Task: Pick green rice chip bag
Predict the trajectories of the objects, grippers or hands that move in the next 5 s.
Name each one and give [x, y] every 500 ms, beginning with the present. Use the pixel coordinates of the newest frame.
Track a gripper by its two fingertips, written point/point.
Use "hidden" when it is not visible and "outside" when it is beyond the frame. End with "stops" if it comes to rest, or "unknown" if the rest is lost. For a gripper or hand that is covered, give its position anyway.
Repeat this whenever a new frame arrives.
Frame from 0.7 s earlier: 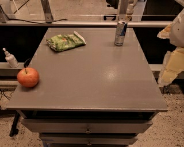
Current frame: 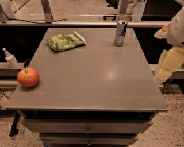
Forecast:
robot gripper: [157, 81]/[155, 35] [129, 74]/[132, 35] [101, 67]/[110, 36] [98, 66]/[107, 36] [85, 61]/[95, 34] [75, 56]/[89, 33] [69, 51]/[86, 32] [67, 47]/[85, 32] [69, 44]/[82, 34] [72, 42]/[80, 36] [77, 40]/[78, 38]

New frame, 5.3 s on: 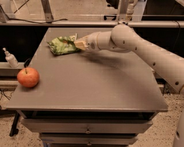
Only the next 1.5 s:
green rice chip bag: [65, 45] [60, 47] [55, 41] [51, 34]
robot gripper: [74, 43]/[76, 41] [70, 41]/[71, 38] [66, 32]/[67, 29] [64, 25]/[65, 21]

